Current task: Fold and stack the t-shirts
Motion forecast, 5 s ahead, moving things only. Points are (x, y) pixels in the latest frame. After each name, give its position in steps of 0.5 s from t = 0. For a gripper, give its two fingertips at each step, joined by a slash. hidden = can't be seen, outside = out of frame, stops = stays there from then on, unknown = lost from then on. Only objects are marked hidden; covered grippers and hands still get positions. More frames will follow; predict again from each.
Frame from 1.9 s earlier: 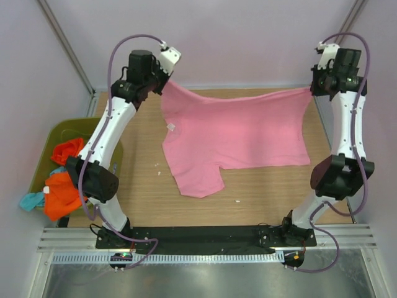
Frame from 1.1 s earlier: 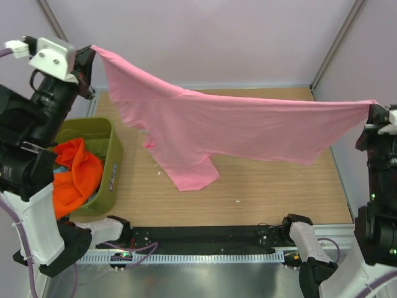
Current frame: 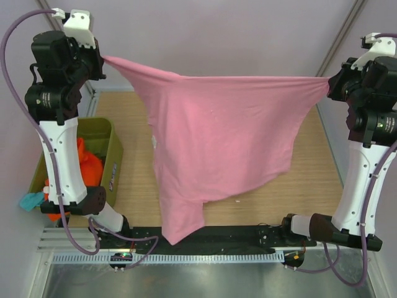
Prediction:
pink t-shirt: (215, 140) (214, 112) (213, 148) (220, 144) (217, 156) (218, 150) (219, 147) (222, 143) (223, 147) (223, 151) (223, 153)
robot's left gripper: (101, 59)/(101, 59) (72, 68)/(72, 68) (47, 65)/(47, 65) (129, 70)/(129, 70) (153, 99)/(153, 99) (147, 83)/(147, 83) (154, 90)/(155, 90) (156, 91)/(156, 91) (159, 93)/(159, 93) (156, 107)/(156, 107) (156, 117)/(156, 117)
robot's right gripper: (333, 80)/(333, 80) (354, 97)/(354, 97) (369, 99)/(369, 99) (315, 96)/(315, 96) (292, 118)/(292, 118) (285, 102)/(285, 102) (286, 92)/(286, 92) (287, 92)/(287, 92) (293, 103)/(293, 103) (296, 105)/(296, 105) (294, 115)/(294, 115)

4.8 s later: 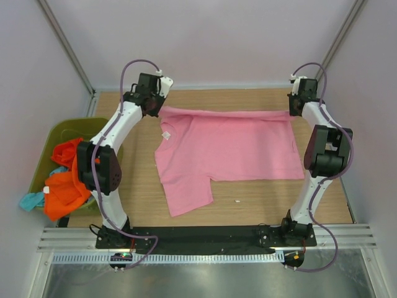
robot's left gripper: (154, 111)/(154, 111) (158, 131)/(158, 131) (156, 142)/(158, 143) (157, 120)/(165, 124) (177, 121)/(184, 124) (182, 126)/(188, 128) (185, 130)/(190, 131) (181, 129)/(186, 130) (184, 131)/(186, 132) (185, 132)/(185, 132) (187, 148)/(191, 150)
robot's right gripper: (295, 113)/(295, 113) (293, 119)/(293, 119) (290, 128)/(292, 128) (289, 109)/(301, 108) (271, 116)/(283, 114) (266, 120)/(277, 119) stops

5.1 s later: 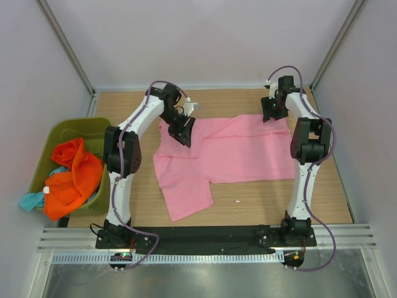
pink t-shirt: (221, 158) (221, 158) (221, 156) (219, 144) stops
robot's left gripper: (185, 145)/(190, 146) (175, 134)/(181, 135) (172, 126)/(179, 127) (169, 114)/(180, 116) (165, 103)/(176, 106) (162, 151)/(170, 161) (171, 162)/(182, 177) (174, 177)/(186, 177) (158, 186)/(164, 202) (171, 187)/(174, 200) (172, 194)/(175, 205)
robot's right gripper: (264, 121)/(274, 119) (266, 121)/(276, 119) (267, 124)/(279, 122) (268, 115)/(280, 113) (270, 107)/(283, 105) (260, 137)/(272, 132) (273, 159)/(283, 149) (274, 154)/(285, 145) (277, 154)/(289, 144) (276, 150)/(288, 141) (277, 150)/(289, 141)

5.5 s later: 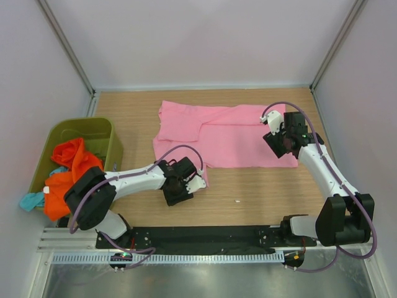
pink t-shirt: (220, 143) (220, 143) (220, 143) (220, 143) (220, 143) (220, 143) (220, 143) (221, 138) (223, 133) (224, 129) (224, 126)
robot's left gripper: (171, 196)/(173, 204) (171, 197)/(171, 197) (171, 196)/(172, 197) (172, 196)/(172, 197) (172, 196)/(172, 197) (172, 196)/(172, 197) (172, 197)/(172, 197) (167, 181)/(167, 181) (171, 142)/(171, 142) (181, 108)/(181, 108) (175, 102)/(175, 102)
robot's right gripper: (277, 150)/(289, 141) (280, 151)/(292, 143) (290, 168)/(300, 159) (296, 160)/(305, 155) (291, 165)/(299, 161) (291, 168)/(298, 165) (294, 165)/(295, 165) (301, 140)/(301, 140) (298, 135)/(298, 135) (294, 120)/(294, 120) (279, 112)/(279, 112)

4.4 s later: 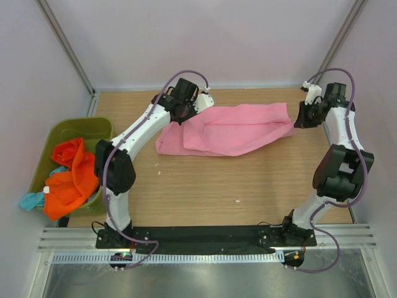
robot's left gripper: (181, 116)/(181, 117) (177, 101)/(177, 101) (170, 99)/(170, 99) (166, 94)/(166, 94) (152, 86)/(165, 99) (171, 114)/(183, 125) (175, 120)/(186, 129) (177, 121)/(183, 126) (182, 123)/(182, 123) (186, 102)/(186, 102) (168, 96)/(181, 105)
robot's right gripper: (295, 126)/(296, 126) (283, 111)/(284, 111) (280, 111)/(280, 111) (285, 110)/(285, 110) (281, 104)/(292, 103) (267, 112)/(276, 111) (265, 119)/(274, 118) (264, 122)/(274, 121) stops

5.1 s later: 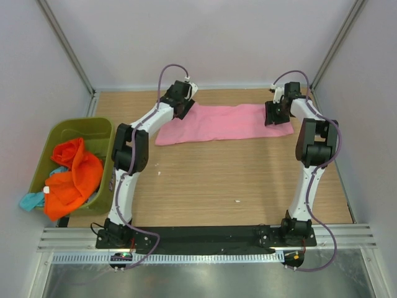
pink t-shirt: (224, 123) (224, 123) (224, 123) (223, 127) (219, 130) (214, 132) (213, 133) (213, 133) (211, 138) (208, 142) (206, 147)
robot's left gripper: (166, 103)/(178, 112) (167, 119)/(183, 127) (168, 128)/(184, 135) (164, 116)/(179, 124) (161, 101)/(177, 110) (196, 92)/(216, 103) (198, 119)/(215, 127) (174, 100)/(192, 106) (164, 100)/(182, 104) (163, 99)/(181, 104) (159, 97)/(177, 102)
robot's right gripper: (265, 125)/(274, 124) (267, 122)/(276, 121) (267, 127)/(277, 125) (260, 143)/(268, 141) (237, 168)/(244, 166) (248, 117)/(257, 116) (247, 117)/(255, 117) (256, 137)/(264, 137) (264, 158)/(271, 158) (266, 173)/(266, 173) (243, 189)/(243, 189)

